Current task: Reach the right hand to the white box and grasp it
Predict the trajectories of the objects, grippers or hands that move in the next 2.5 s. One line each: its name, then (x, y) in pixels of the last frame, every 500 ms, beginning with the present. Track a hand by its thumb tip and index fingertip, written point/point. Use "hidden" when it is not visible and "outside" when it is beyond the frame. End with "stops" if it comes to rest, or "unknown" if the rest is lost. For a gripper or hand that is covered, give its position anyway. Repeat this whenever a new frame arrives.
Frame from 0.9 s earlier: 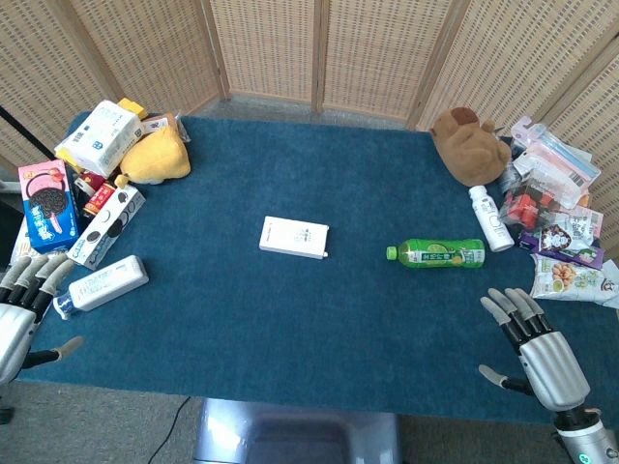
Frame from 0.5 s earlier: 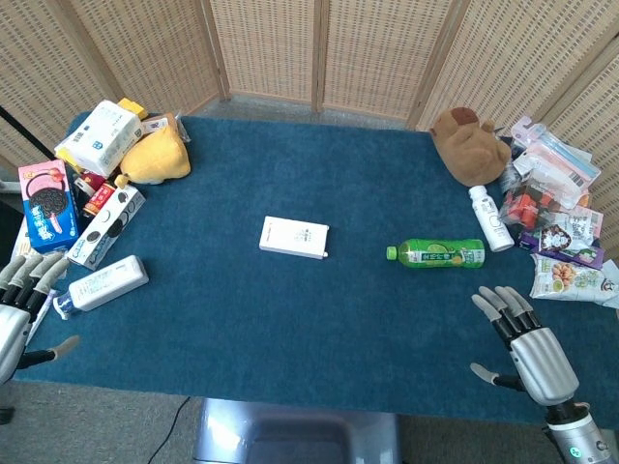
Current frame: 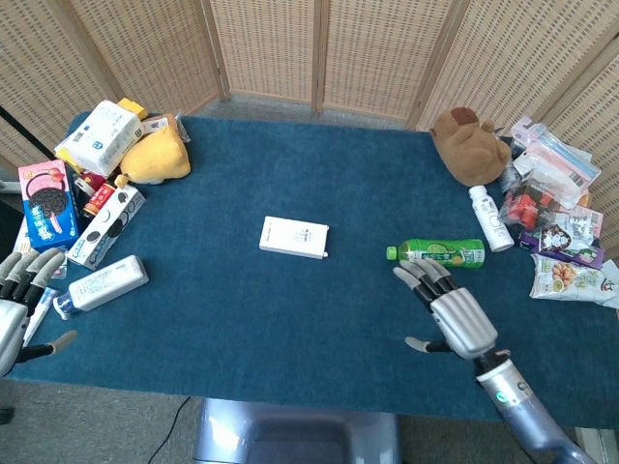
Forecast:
left robot hand: (75, 334)/(63, 255) (69, 330)/(53, 252) (66, 326)/(50, 250) (64, 323)/(48, 247) stops
right robot hand: (407, 340)/(396, 270) (338, 300)/(322, 234) (324, 281)/(313, 219) (311, 268)/(303, 210) (298, 266)/(291, 212) (292, 264)/(287, 216)

